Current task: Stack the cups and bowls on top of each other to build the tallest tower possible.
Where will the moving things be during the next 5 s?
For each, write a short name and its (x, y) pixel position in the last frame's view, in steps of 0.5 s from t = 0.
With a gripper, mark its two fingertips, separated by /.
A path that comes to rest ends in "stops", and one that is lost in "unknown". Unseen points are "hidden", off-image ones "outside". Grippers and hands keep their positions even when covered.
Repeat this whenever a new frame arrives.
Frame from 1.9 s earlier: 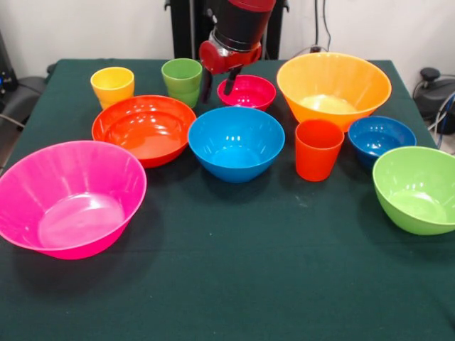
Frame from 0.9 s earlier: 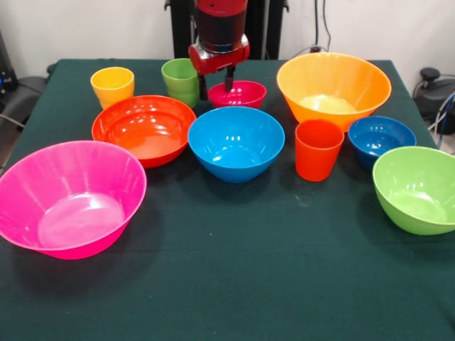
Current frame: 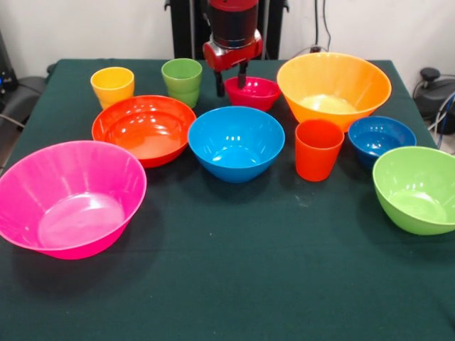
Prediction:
small crimson bowl: (252, 94) (261, 85) (274, 90) (266, 74) (248, 57) (233, 53) (232, 58) (230, 52) (235, 54) (252, 65) (269, 74)
large yellow-orange bowl: (333, 92) (340, 89) (350, 88) stops
red and black robot gripper: (221, 96)/(241, 87) (233, 95)/(243, 90) (247, 99)/(256, 94) (238, 78)/(246, 74) (219, 56)/(228, 54) (204, 48)/(213, 46) (201, 53)/(210, 51) (199, 43)/(208, 43) (203, 43)/(213, 43) (220, 56)/(229, 55) (238, 67)/(246, 66)

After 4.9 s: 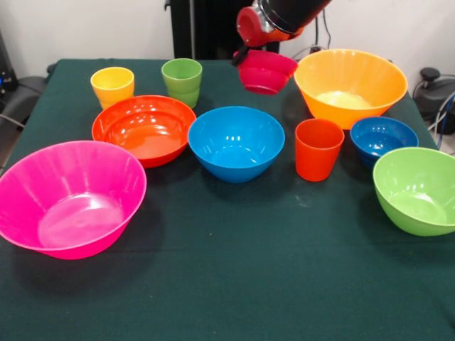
small crimson bowl: (266, 72) (282, 81) (291, 96) (314, 109) (322, 119) (326, 125) (321, 130) (325, 136) (331, 149) (335, 162) (334, 170)
orange ribbed cup: (318, 150) (318, 150) (318, 150) (333, 188) (333, 199) (331, 207) (317, 207) (288, 204) (273, 202) (263, 200) (263, 200)
red and black robot gripper: (235, 65)/(243, 64) (250, 76)/(258, 75) (260, 93)/(268, 91) (282, 109)/(290, 106) (291, 120)/(299, 116) (295, 128)/(303, 124) (290, 132)/(298, 128) (292, 140)/(300, 136) (299, 155)/(306, 150) (305, 171)/(312, 165) (306, 183)/(314, 176)

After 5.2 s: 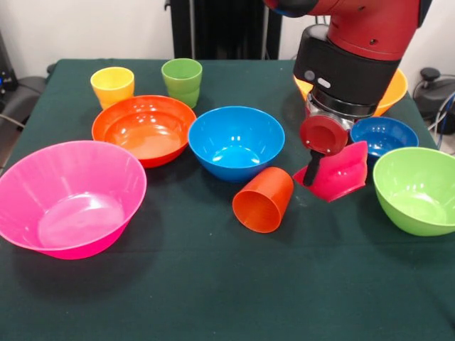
small crimson bowl: (333, 171) (335, 174) (334, 187) (326, 193) (297, 196) (275, 197) (247, 198) (227, 188) (205, 179) (192, 174) (194, 169)
orange ribbed cup: (263, 200) (263, 200) (263, 200) (263, 200) (258, 198) (257, 195) (254, 191) (256, 189) (251, 190) (243, 194) (243, 195)
light blue bowl: (236, 143) (236, 143) (236, 143) (236, 143) (236, 143) (236, 143) (238, 138) (240, 135) stops
red and black robot gripper: (306, 185)/(314, 178) (308, 188)/(315, 182) (305, 201)/(312, 195) (294, 207)/(302, 200) (263, 206)/(271, 200) (238, 204)/(247, 199) (210, 200)/(220, 196) (193, 190)/(203, 186) (171, 180)/(181, 176) (158, 174)/(168, 171) (160, 169)/(170, 166)

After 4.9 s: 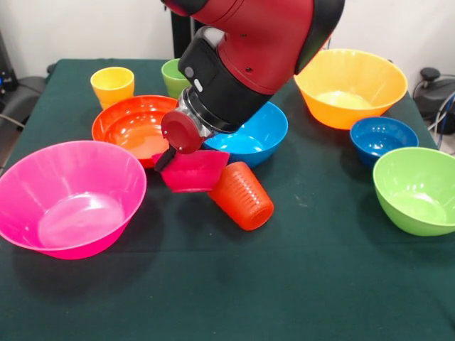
small crimson bowl: (191, 170) (203, 165) (220, 159) (227, 153) (233, 148) (240, 155) (252, 156) (264, 154) (262, 156) stops
orange ribbed cup: (240, 195) (253, 191) (269, 188) (274, 187) (269, 187) (261, 192) (259, 195) (267, 195) (266, 197) (260, 198) (258, 198)
light blue bowl: (241, 134) (242, 133) (246, 124) (250, 117) (252, 109) (252, 108) stops
red and black robot gripper: (158, 170)/(168, 167) (170, 163)/(179, 161) (185, 158)/(194, 154) (194, 151)/(203, 148) (201, 147)/(210, 143) (202, 156)/(220, 146) (214, 155)/(236, 140) (239, 144)/(260, 127) (262, 143)/(285, 124) (274, 137)/(298, 119) (288, 117)/(313, 100)

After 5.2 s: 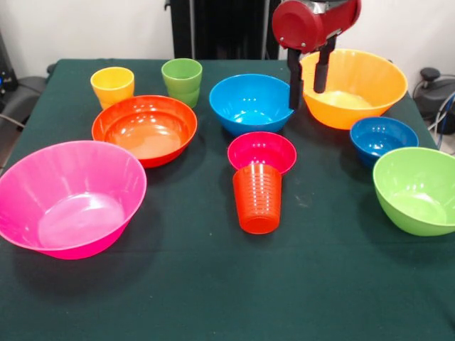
red and black robot gripper: (294, 109)/(319, 92) (299, 103)/(323, 86) (277, 86)/(301, 71) (249, 73)/(274, 60) (201, 58)/(232, 51) (166, 41)/(206, 41) (163, 45)/(205, 47) (166, 75)/(204, 74) (164, 106)/(199, 99) (151, 112)/(186, 106) (132, 119)/(170, 112)

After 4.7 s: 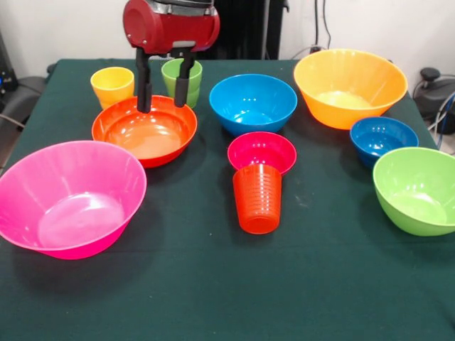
red and black robot gripper: (144, 112)/(180, 106) (124, 123)/(163, 117) (114, 142)/(153, 135) (109, 157)/(148, 149) (127, 160)/(163, 150) (140, 170)/(175, 159) (147, 177)/(181, 166) (142, 175)/(176, 165) (119, 166)/(156, 157) (107, 167)/(144, 158) (118, 173)/(151, 164)

